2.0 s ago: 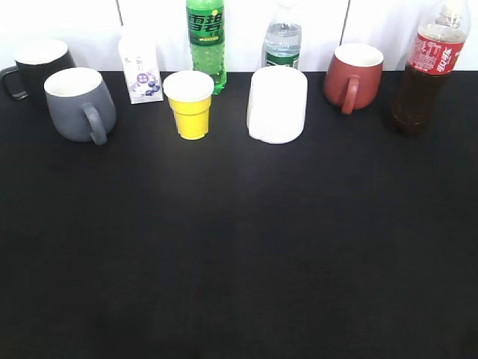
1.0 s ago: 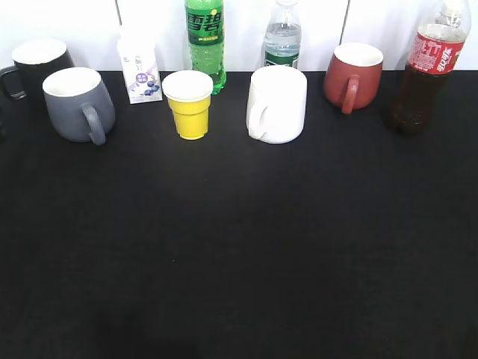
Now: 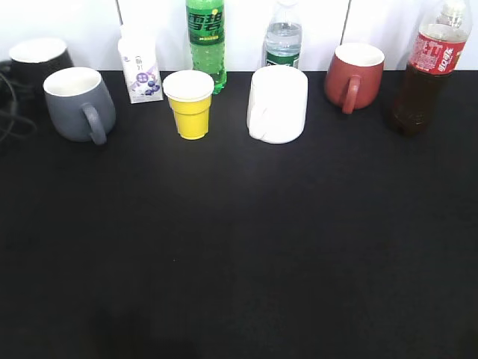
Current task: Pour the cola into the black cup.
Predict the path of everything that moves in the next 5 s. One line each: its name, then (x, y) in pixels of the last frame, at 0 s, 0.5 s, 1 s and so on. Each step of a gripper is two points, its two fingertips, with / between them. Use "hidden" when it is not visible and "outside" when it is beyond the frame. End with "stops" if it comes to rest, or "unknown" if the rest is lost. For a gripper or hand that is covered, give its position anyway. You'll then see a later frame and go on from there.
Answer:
black mug: (40, 74) (43, 16) (95, 79) (116, 88) (134, 108) (152, 128) (165, 153) (171, 173) (171, 171) (170, 168) (166, 155)
cola bottle with red label: (429, 69) (429, 69) (429, 69) (427, 68) (386, 49) (342, 34) (275, 58) (262, 70) (264, 59) (277, 50) (319, 26)
robot's left gripper: (7, 70)/(11, 69) outside (53, 53)/(58, 54) (71, 60)/(75, 61) (78, 58)/(82, 59) (129, 88)/(133, 90) (144, 106)/(147, 108) (154, 121)/(157, 124) (155, 118)/(158, 121) (155, 118)/(158, 121) (151, 112)/(154, 115)
robot's right gripper: outside outside outside (421, 91)/(466, 89) (398, 87)/(420, 85) (298, 79)/(318, 54) (286, 74)/(296, 41) (286, 52)/(290, 18) (290, 34)/(294, 0) (291, 33)/outside (288, 42)/(313, 24)

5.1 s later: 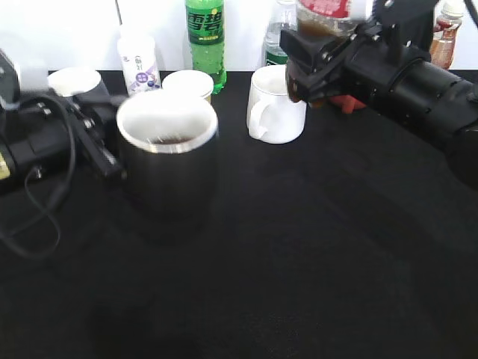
black mug: (166, 153) (19, 18) (13, 73) (46, 76) stops
cola bottle with red label: (326, 22) (349, 30) (358, 29) (368, 28) (421, 36) (444, 52) (430, 67) stops
robot's left gripper: (145, 105)/(148, 108) outside outside (9, 75)/(25, 73) outside (30, 81)/(54, 84) (25, 135)/(51, 139) outside outside stops
robot's right gripper: (288, 38)/(313, 28) (316, 51)/(342, 45) (329, 48)/(356, 44) (329, 48)/(356, 44) (445, 30)/(473, 30) (405, 84)/(432, 83) (429, 123)/(477, 121) outside outside stops

